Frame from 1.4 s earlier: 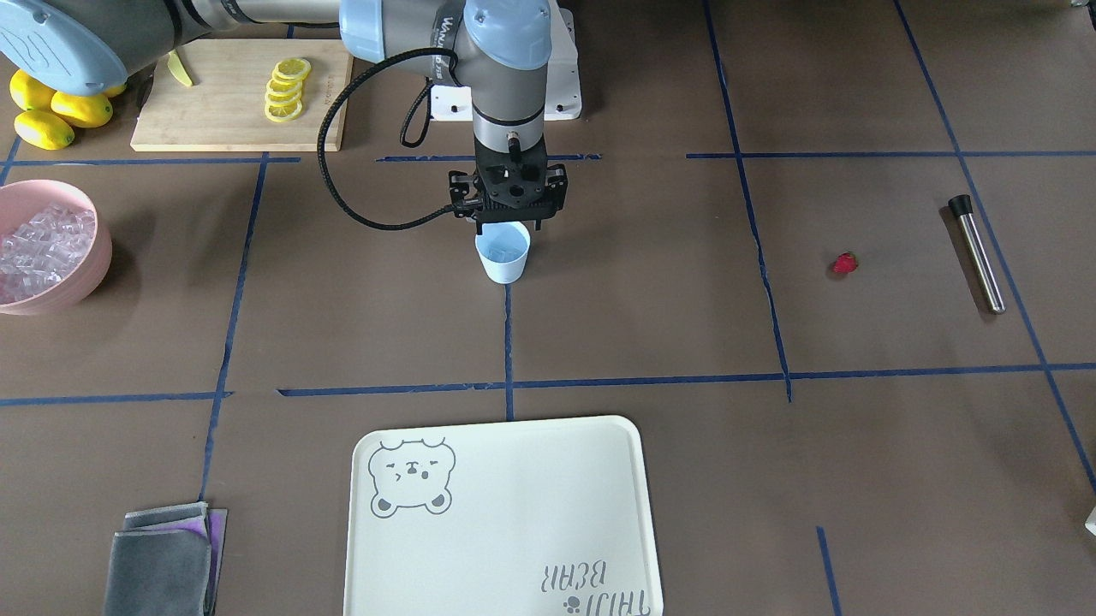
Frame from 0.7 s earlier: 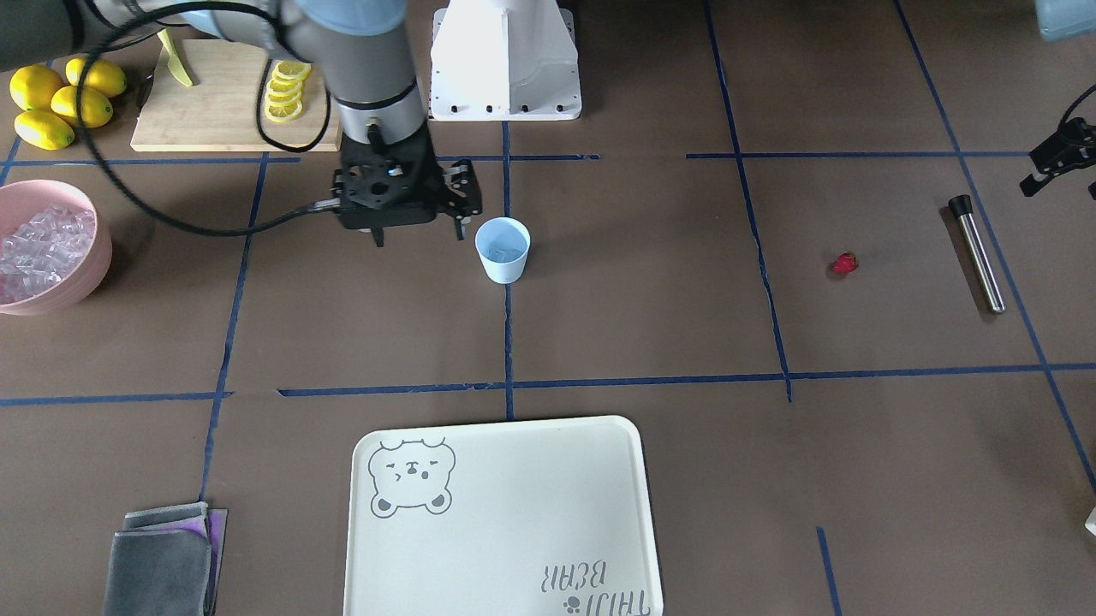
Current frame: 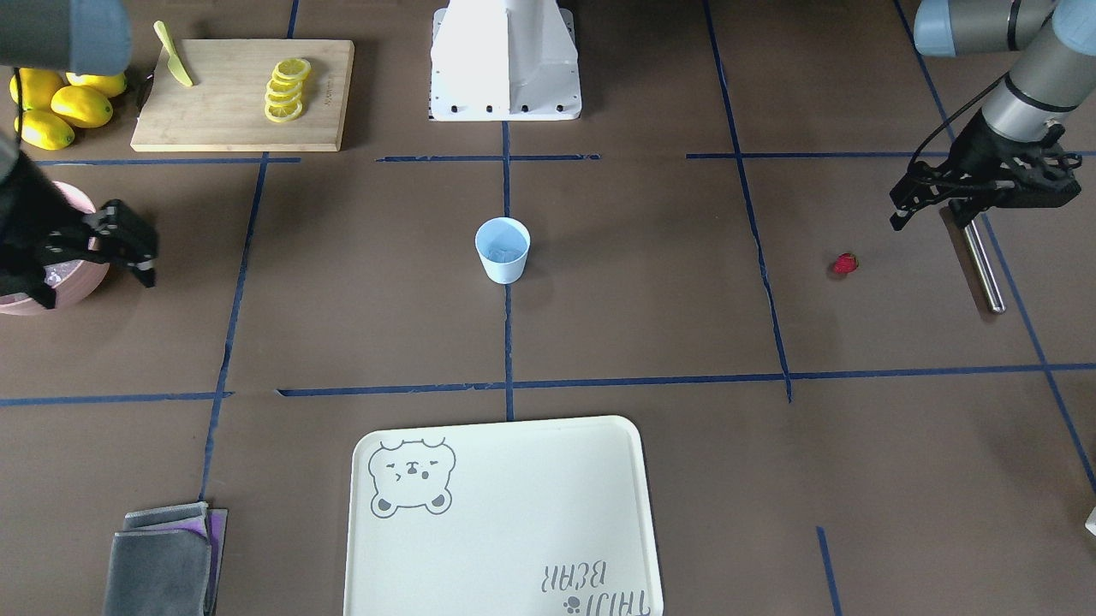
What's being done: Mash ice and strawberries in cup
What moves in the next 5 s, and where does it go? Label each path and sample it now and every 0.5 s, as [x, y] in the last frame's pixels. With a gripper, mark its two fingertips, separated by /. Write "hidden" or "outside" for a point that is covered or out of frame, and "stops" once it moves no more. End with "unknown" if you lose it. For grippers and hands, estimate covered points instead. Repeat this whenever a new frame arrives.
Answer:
red strawberry: [844, 265] [844, 265] [844, 265] [844, 265] [844, 265] [844, 265] [842, 257] [838, 244] [780, 238] [649, 238] [574, 238]
robot's left gripper: [952, 227]/[894, 227] [903, 250]/[848, 251] [879, 265]/[825, 266] [876, 267]/[824, 268] [875, 264]/[824, 266] [866, 263]/[823, 266] [856, 264]/[833, 265] [845, 247]/[827, 247] [792, 244]/[774, 245] [657, 238]/[637, 241] [580, 237]/[560, 240]
robot's right gripper: [140, 284]/[49, 303] [5, 276]/outside outside outside outside outside outside outside outside outside outside

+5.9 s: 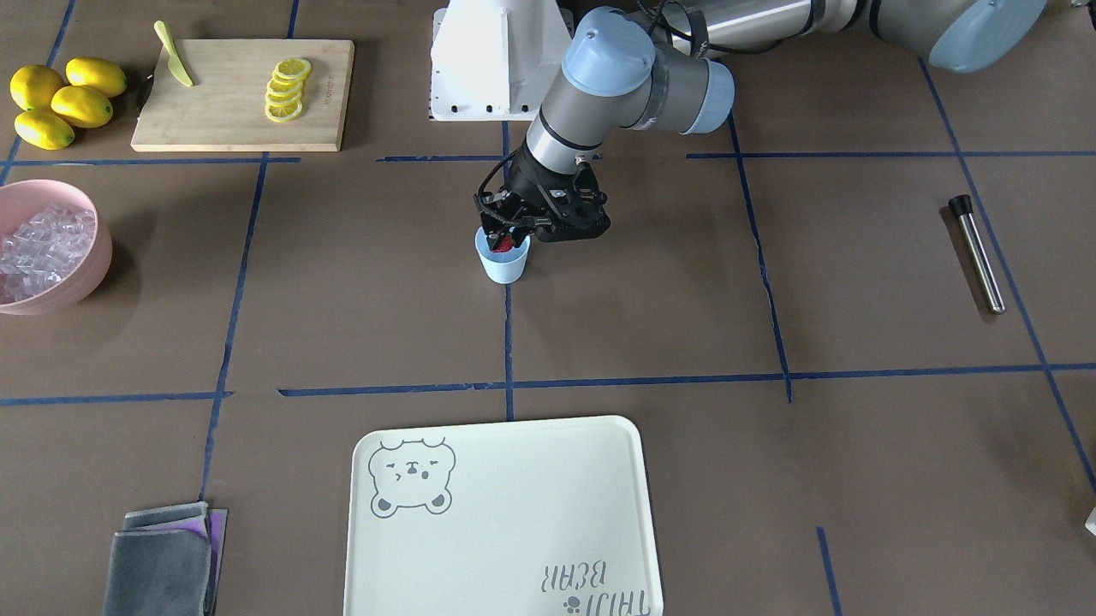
robot's left gripper: [512, 243]/[492, 245] [508, 243]/[488, 245] [512, 241]/[492, 242] [538, 224]/[483, 227] [574, 217]/[518, 219] [688, 254]/[631, 253] [838, 284]/[781, 279] [997, 284]/[932, 277] [1069, 260]/[1005, 258] [1075, 276]/[1016, 275] [1072, 270]/[1019, 274]

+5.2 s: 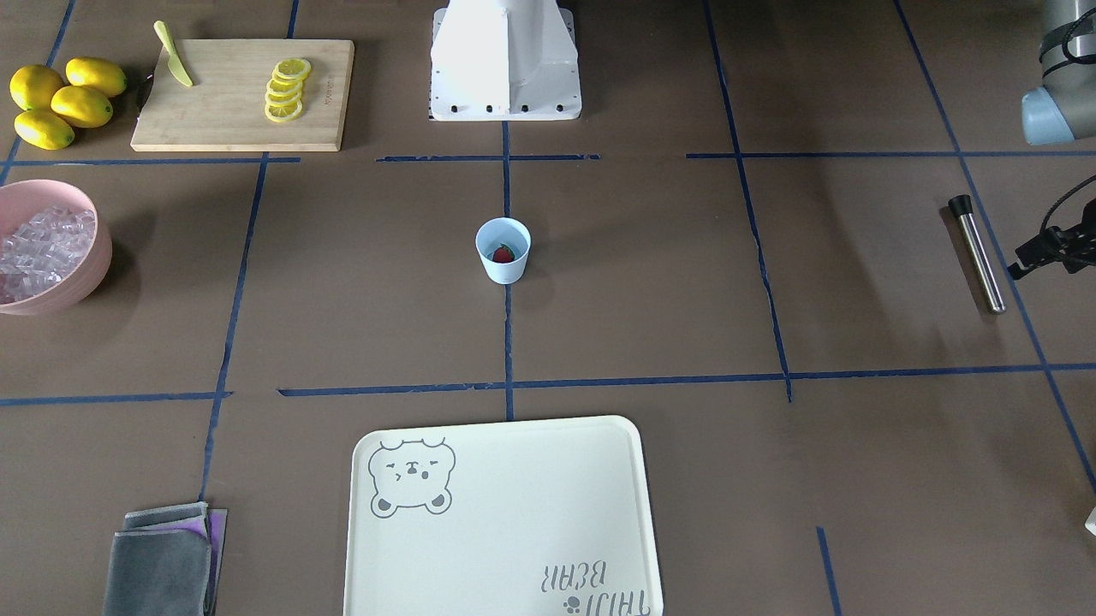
steel muddler with black tip: [978, 253] [978, 253] [978, 253] [978, 253] [977, 253] [976, 253] [977, 256] [978, 263] [960, 267] [857, 257] [757, 244]
robot's left gripper: [1065, 270]/[1013, 275] [1029, 276]/[978, 281] [1021, 271]/[970, 276] [1015, 271]/[964, 275] [1005, 273]/[964, 276] [993, 276]/[970, 277] [985, 276]/[969, 275] [991, 278]/[973, 274] [988, 302]/[964, 294] [900, 304]/[874, 291] [732, 262]/[711, 245]

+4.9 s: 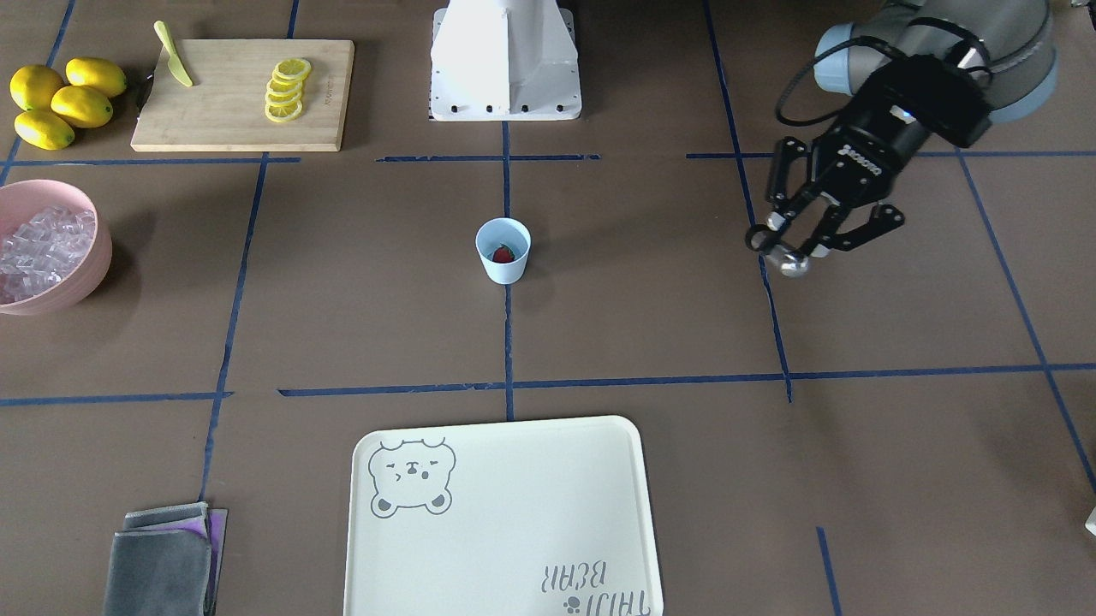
steel muddler with black tip: [778, 250] [690, 225] [603, 201] [533, 183] [525, 192] [518, 202] [513, 209] [509, 212] [506, 215] [503, 212] [499, 209]
robot's left gripper: [779, 274]/[756, 258] [628, 215]/[609, 196] [579, 209]/[563, 190] [530, 189]/[515, 171] [528, 204]/[513, 186] [519, 208]/[504, 190] [512, 219]/[498, 201] [506, 218]/[492, 201] [507, 224]/[493, 207] [499, 237]/[485, 221] [498, 236]/[484, 220]

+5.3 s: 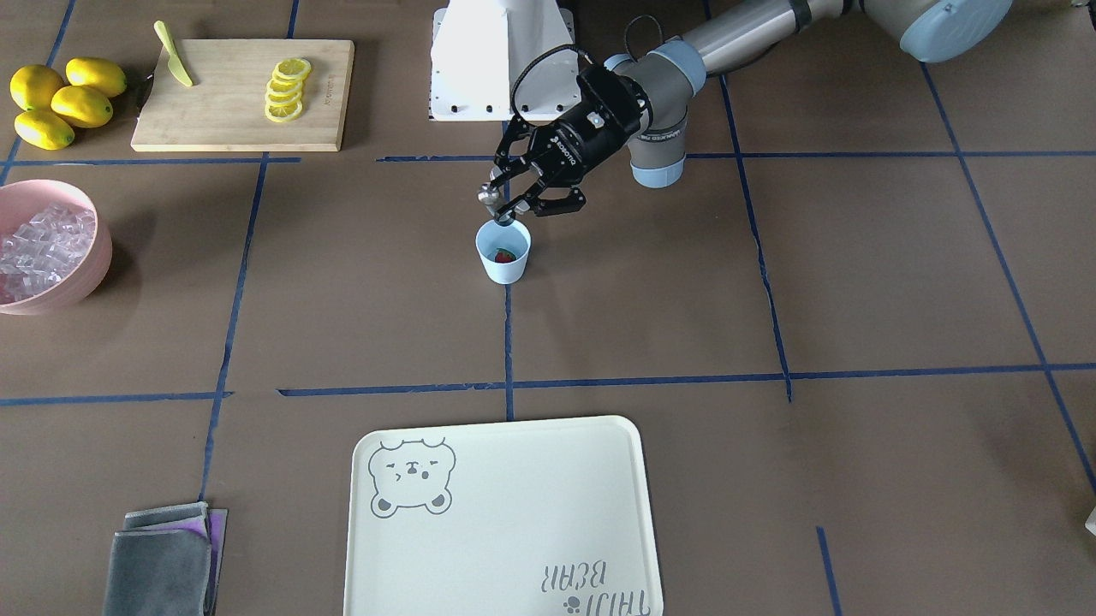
steel muddler with black tip: [497, 207] [554, 240] [611, 273] [688, 298] [844, 290] [1000, 282] [1008, 279] [1013, 275] [1014, 265] [993, 258] [976, 255]
robot's left gripper: [492, 216]/[478, 199] [500, 190]/[485, 170] [562, 234]/[543, 215] [705, 349]/[682, 334] [930, 370]/[909, 363] [1014, 317]/[997, 314] [1035, 293]/[1018, 292] [1028, 300]/[1010, 300] [1029, 292]/[1011, 293] [999, 285]/[982, 286] [988, 277]/[971, 278]

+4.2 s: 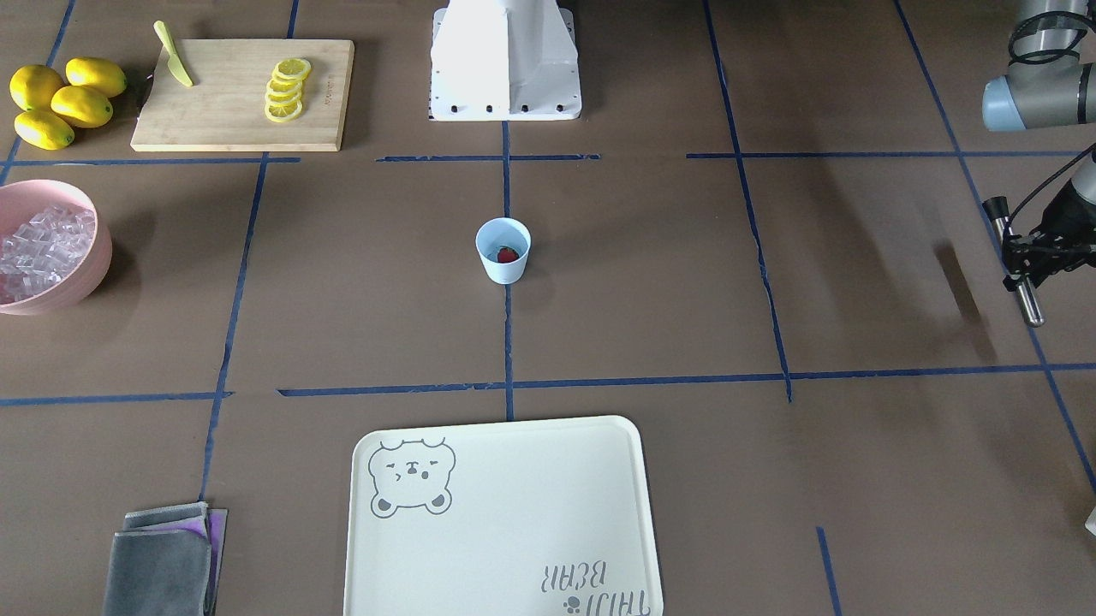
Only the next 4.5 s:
steel muddler with black tip: [1014, 260] [980, 257] stops
robot's left gripper: [1026, 287]/[1008, 288] [988, 283]/[972, 284] [990, 275]/[973, 276] [991, 273]/[975, 273] [1013, 269]/[962, 267] [1007, 259]/[955, 253] [1076, 238]/[1015, 231] outside/[1084, 191] outside outside

